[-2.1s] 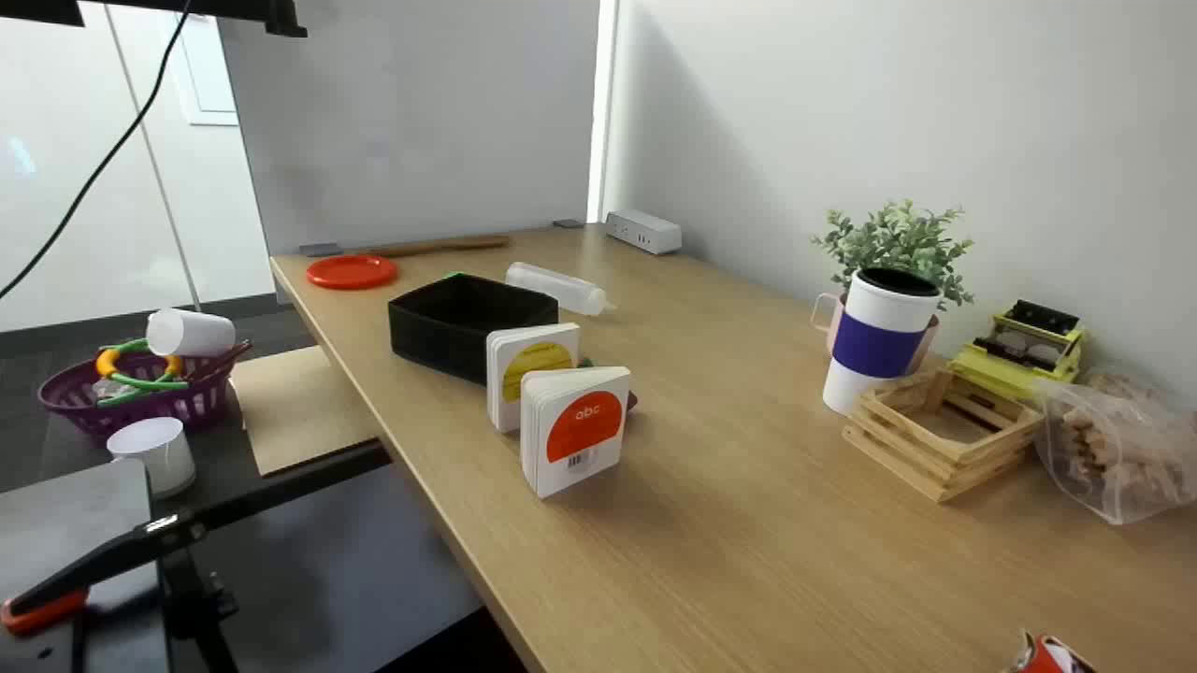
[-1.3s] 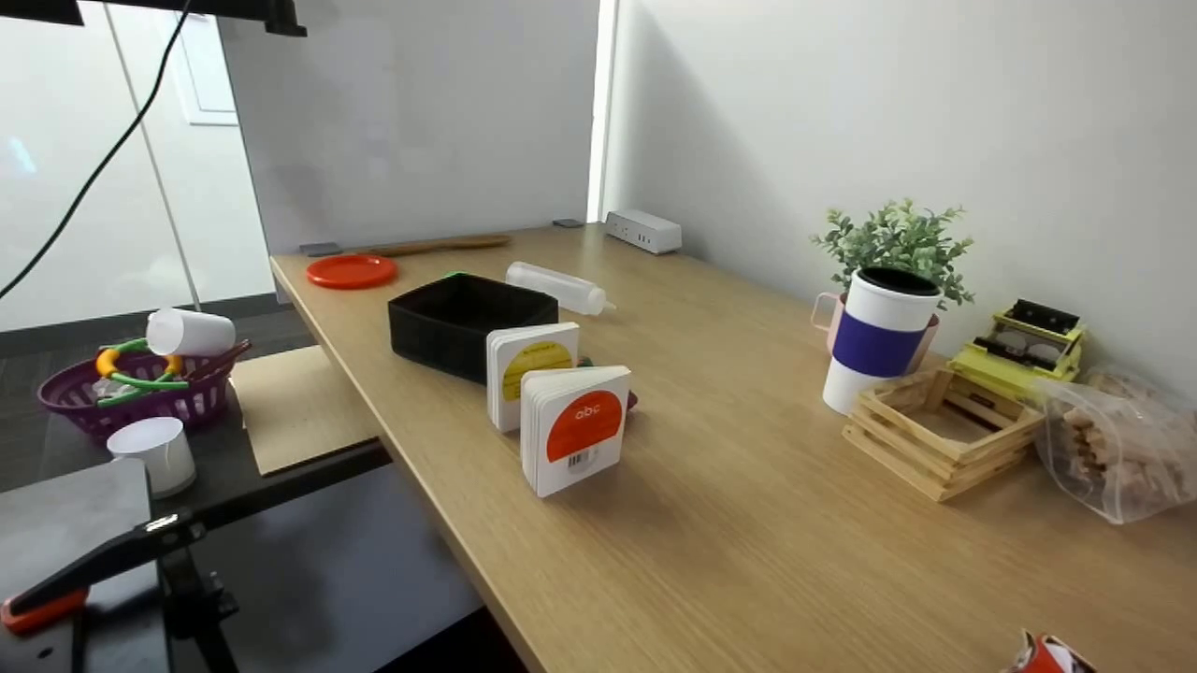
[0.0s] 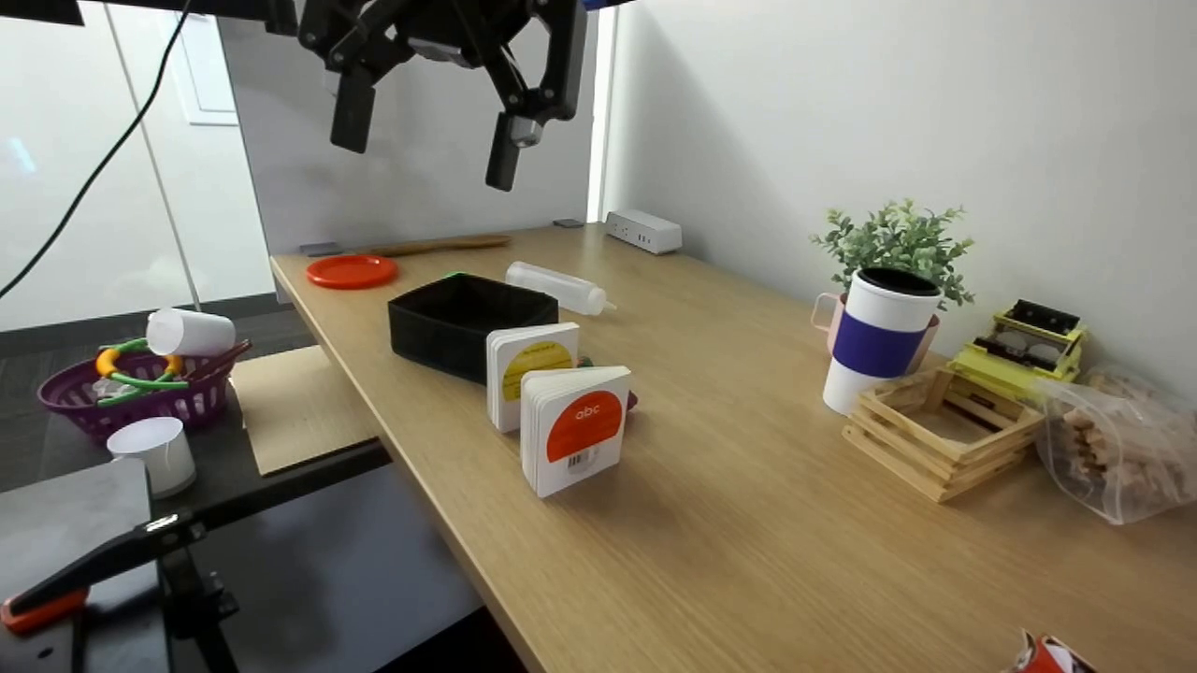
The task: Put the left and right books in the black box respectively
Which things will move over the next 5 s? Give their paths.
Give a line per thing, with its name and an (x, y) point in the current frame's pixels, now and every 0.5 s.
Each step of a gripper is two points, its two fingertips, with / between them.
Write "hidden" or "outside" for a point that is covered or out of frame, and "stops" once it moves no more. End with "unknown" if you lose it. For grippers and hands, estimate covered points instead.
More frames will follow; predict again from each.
white book with yellow cover: (533, 376) (533, 376) (533, 376) (533, 376) (533, 376) (533, 376) (533, 376) (533, 376) (533, 376) (533, 371) (520, 347)
gripper: (498, 186)/(359, 151) (506, 213)/(416, 161) (502, 253)/(453, 186) (497, 255)/(449, 189) (489, 306)/(452, 253) (513, 324)/(480, 289) (526, 348)/(493, 311) (532, 368)/(500, 330) (521, 380)/(500, 353) (515, 369)/(510, 363) (513, 350)/(507, 345)

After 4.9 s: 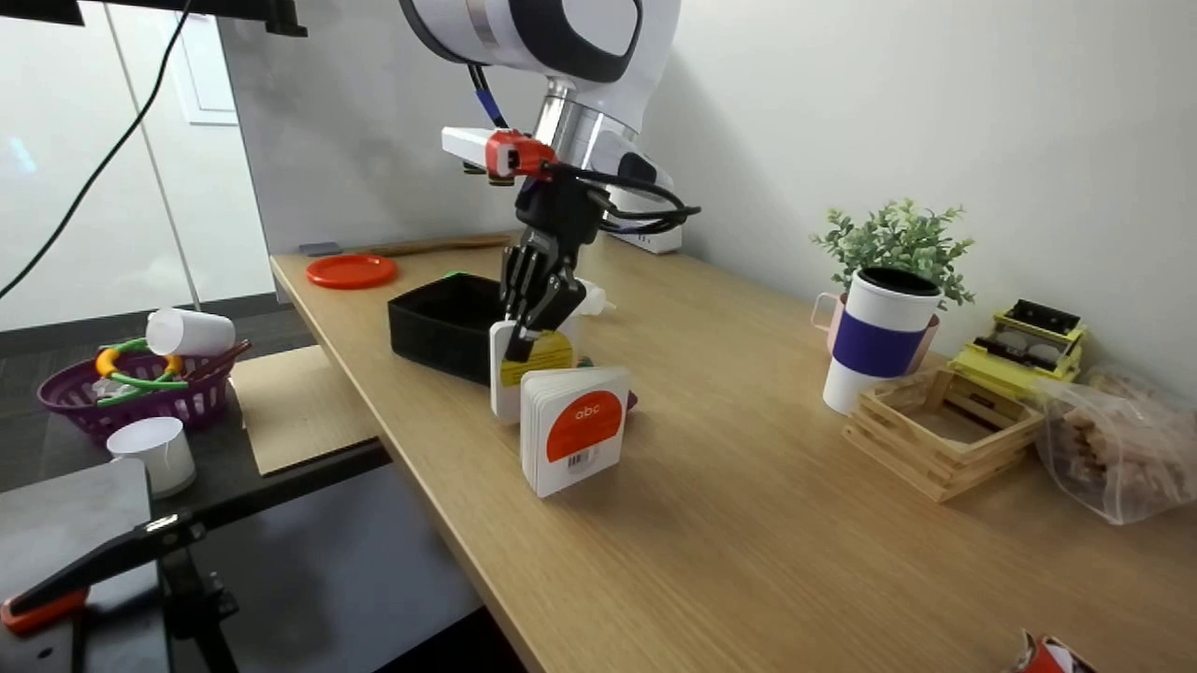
white book with yellow cover: (533, 366) (484, 294) (456, 244) (451, 235) (465, 231) (489, 242) (502, 281) (504, 297) (500, 306) stops
gripper: (517, 360)/(512, 354) (479, 292)/(471, 289) (447, 223)/(435, 220) (446, 222)/(435, 219) (457, 222)/(445, 219) (490, 230)/(479, 228) (501, 277)/(491, 274) (506, 296)/(496, 293) (521, 294)/(489, 285) (541, 281)/(479, 263) (549, 239)/(489, 223)

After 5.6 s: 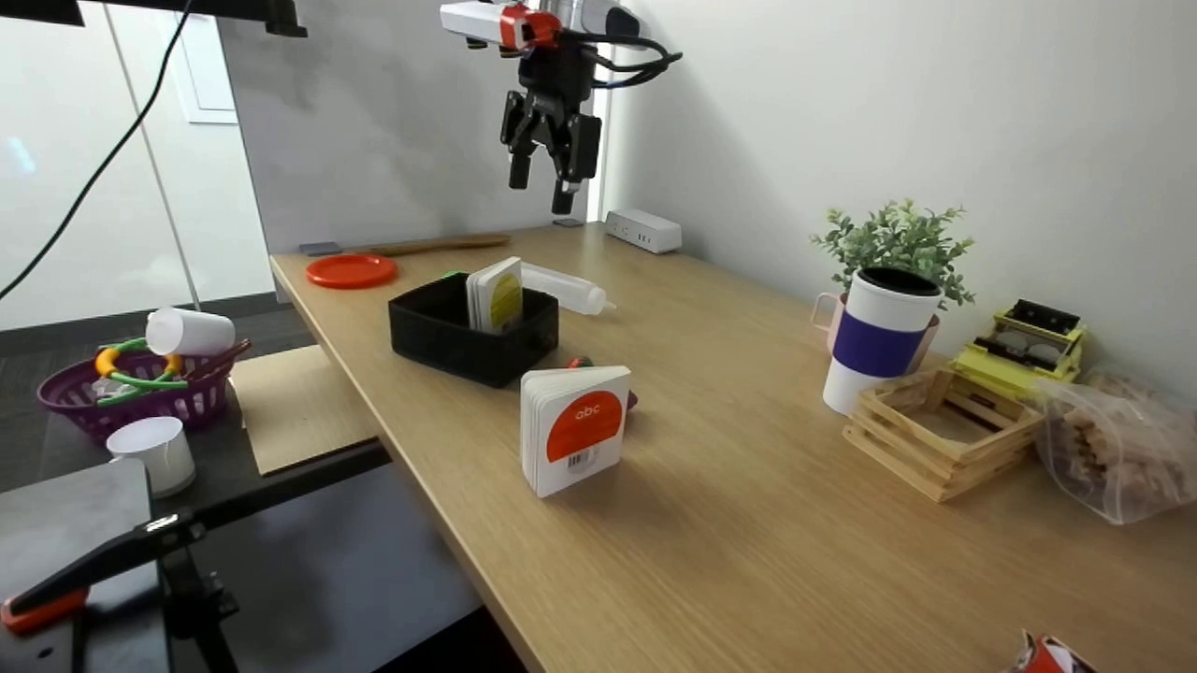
gripper: (562, 213)/(520, 190) (551, 203)/(511, 177) (544, 203)/(504, 180) (584, 231)/(553, 207) (603, 262)/(582, 237) (573, 288)/(557, 260) (570, 327)/(544, 299) (584, 339)/(559, 299) (587, 368)/(566, 323) stops

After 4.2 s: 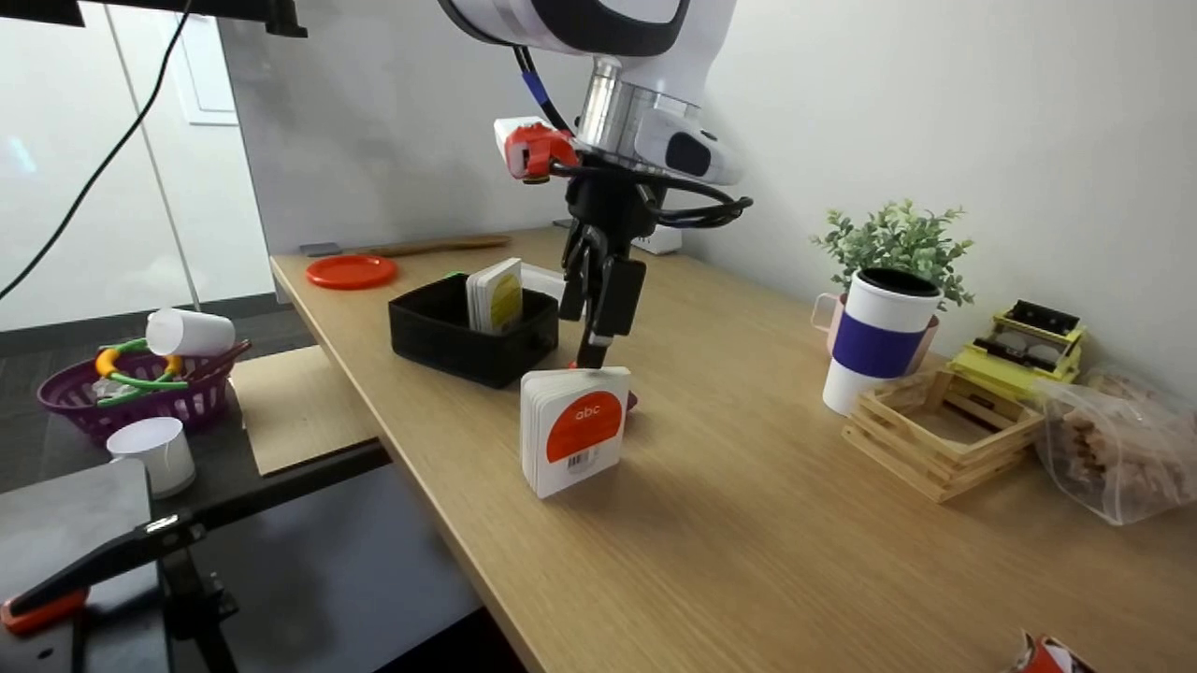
white book with orange cover: (574, 430) (574, 430) (574, 430) (574, 430) (574, 430) (574, 430) (574, 431) (580, 435) (596, 443) (604, 429) (586, 402)
gripper: (590, 365)/(569, 321) (590, 365)/(569, 321) (590, 365)/(571, 321) (597, 369)/(580, 325) (606, 389)/(590, 342) (594, 419)/(573, 368) (587, 430)/(566, 380) (576, 429)/(566, 405) (580, 427)/(576, 419) (595, 408)/(591, 400) (579, 377)/(576, 371)

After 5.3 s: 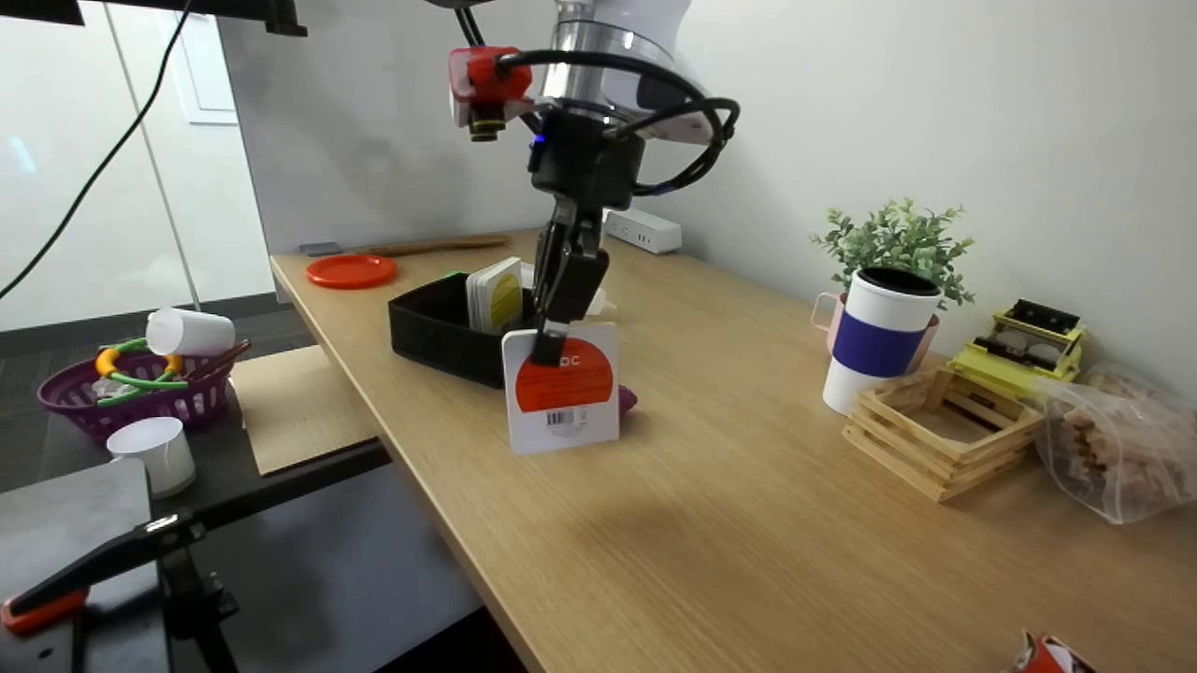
white book with orange cover: (561, 389) (486, 378) (456, 348) (430, 316) (448, 316) (460, 314) (453, 304) (451, 294) (454, 282) (448, 284) (440, 289)
gripper: (549, 365)/(546, 360) (472, 348)/(467, 347) (445, 307)/(437, 307) (427, 283)/(415, 280) (437, 288)/(425, 286) (464, 289)/(450, 287) (455, 282)/(441, 280) (457, 268)/(444, 266) (463, 255)/(451, 253) (464, 252)/(452, 250) (447, 263)/(436, 260)

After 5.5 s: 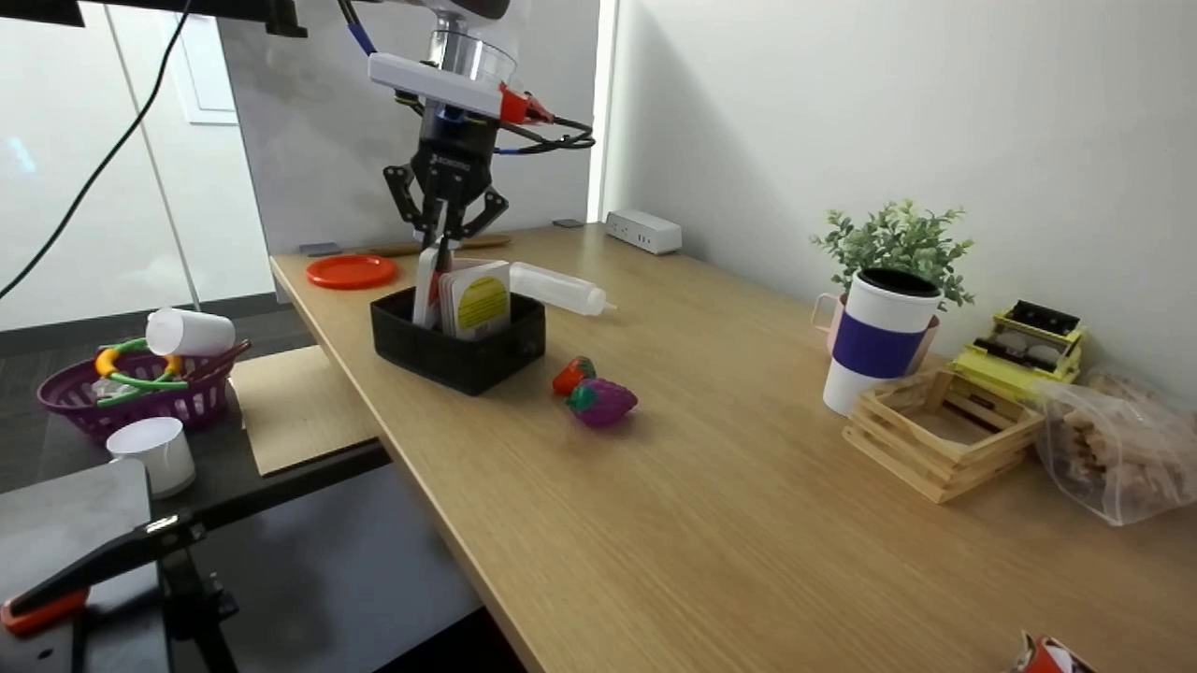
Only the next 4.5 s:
white book with orange cover: (432, 293) (433, 298) (435, 299) (437, 292) (436, 280) (435, 267) (435, 255) (434, 242) (454, 246) (479, 254)
gripper: (441, 269)/(429, 266) (444, 277)/(432, 274) (446, 277)/(434, 274) (452, 275)/(440, 272) (450, 260)/(438, 257) (436, 230)/(424, 227) (432, 214)/(420, 212) (435, 214)/(424, 212) (444, 224)/(432, 223) (478, 235)/(468, 233)

